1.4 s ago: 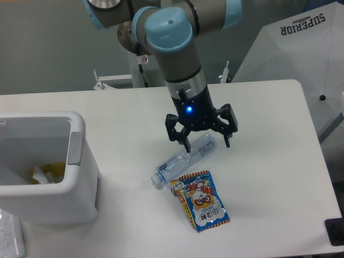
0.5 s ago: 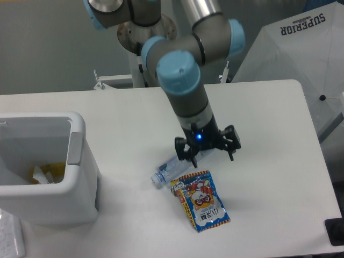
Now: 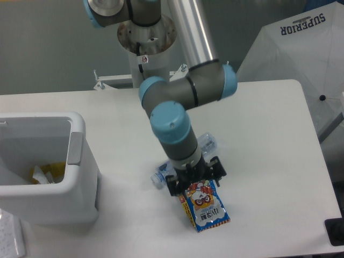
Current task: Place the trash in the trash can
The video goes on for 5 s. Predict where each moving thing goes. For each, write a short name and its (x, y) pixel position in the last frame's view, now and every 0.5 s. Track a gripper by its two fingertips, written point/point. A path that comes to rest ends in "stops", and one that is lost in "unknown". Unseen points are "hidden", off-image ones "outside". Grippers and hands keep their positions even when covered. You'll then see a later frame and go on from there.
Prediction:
blue snack wrapper: (201, 200) (201, 200) (201, 200) (201, 200) (201, 200) (201, 200) (201, 200) (201, 200) (203, 200) (206, 199) (209, 200)
gripper: (216, 185)/(186, 197) (209, 194)/(181, 206) (203, 197)/(176, 208) (203, 195)/(176, 207) (206, 194)/(180, 205) (206, 194)/(179, 205) (206, 194)/(180, 205) (204, 195)/(183, 204) (203, 196)/(184, 204) (198, 198)/(188, 203) (194, 201)/(193, 201)

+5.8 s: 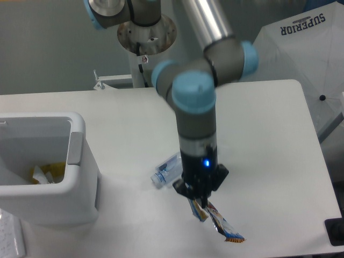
blue snack wrapper: (212, 216) (164, 189) (73, 165) (19, 159) (26, 162) (35, 165) (40, 169) (45, 173) (47, 174) stops
gripper: (205, 205)/(205, 205) (166, 173)/(166, 173) (58, 129)/(58, 129) (4, 128)/(4, 128) (11, 137)/(11, 137) (32, 152)/(29, 152) (51, 144)/(5, 133) (42, 135)/outside (178, 140)/(137, 145) (227, 141)/(192, 150) (215, 165)/(184, 158)

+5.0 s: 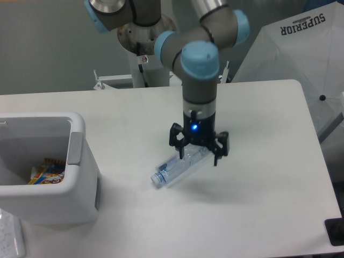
clear plastic bottle: (185, 160) (185, 160) (185, 160) (185, 160) (185, 160) (185, 157) (192, 155) (182, 149) (150, 140) (119, 132) (76, 138)
gripper: (215, 165)/(184, 158) (190, 178)/(165, 164) (177, 183)/(155, 167) (176, 181)/(154, 165) (175, 182)/(156, 168) (174, 182)/(159, 171) (177, 180)/(162, 170) (196, 179)/(175, 173) (206, 166)/(176, 170) (139, 147)/(101, 149) (53, 140)/(10, 135)

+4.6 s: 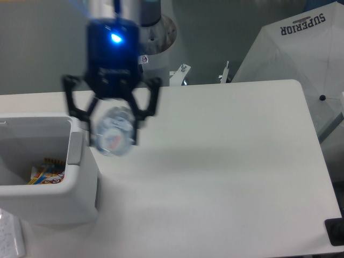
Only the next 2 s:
blue snack wrapper: (47, 174) (47, 174) (47, 174) (48, 181) (49, 184)
clear plastic bottle: (115, 131) (71, 139) (26, 148) (50, 158) (64, 157)
gripper: (126, 143)/(87, 144) (48, 141)/(4, 136) (16, 154)/outside (26, 154)/outside (116, 160)/(64, 162)

